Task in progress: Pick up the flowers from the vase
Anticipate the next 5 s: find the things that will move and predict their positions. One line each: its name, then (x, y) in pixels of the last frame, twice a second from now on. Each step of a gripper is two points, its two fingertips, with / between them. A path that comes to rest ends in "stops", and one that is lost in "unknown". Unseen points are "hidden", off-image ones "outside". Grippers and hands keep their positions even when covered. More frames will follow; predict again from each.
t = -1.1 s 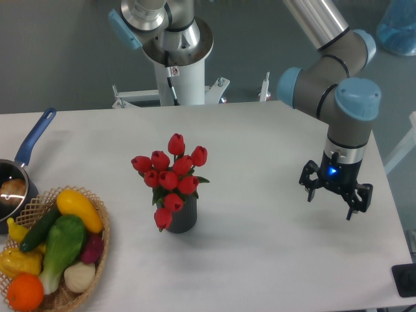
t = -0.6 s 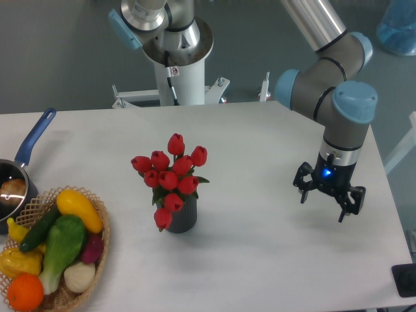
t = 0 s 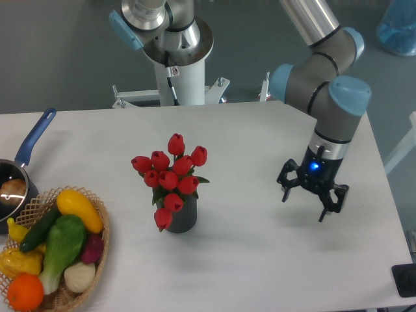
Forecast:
red tulip bouquet: (170, 178) (170, 178) (170, 178) (170, 178) (170, 178) (170, 178) (164, 178) (162, 181) (175, 170) (182, 147) (215, 128)
gripper: (318, 217)/(285, 200) (277, 220)/(244, 200) (243, 213)/(209, 187) (225, 209)/(194, 182) (250, 196)/(216, 172) (204, 186)/(174, 161) (182, 189)/(156, 163) (174, 179)/(174, 179) (187, 172)/(187, 172) (182, 143)/(182, 143) (197, 117)/(197, 117)

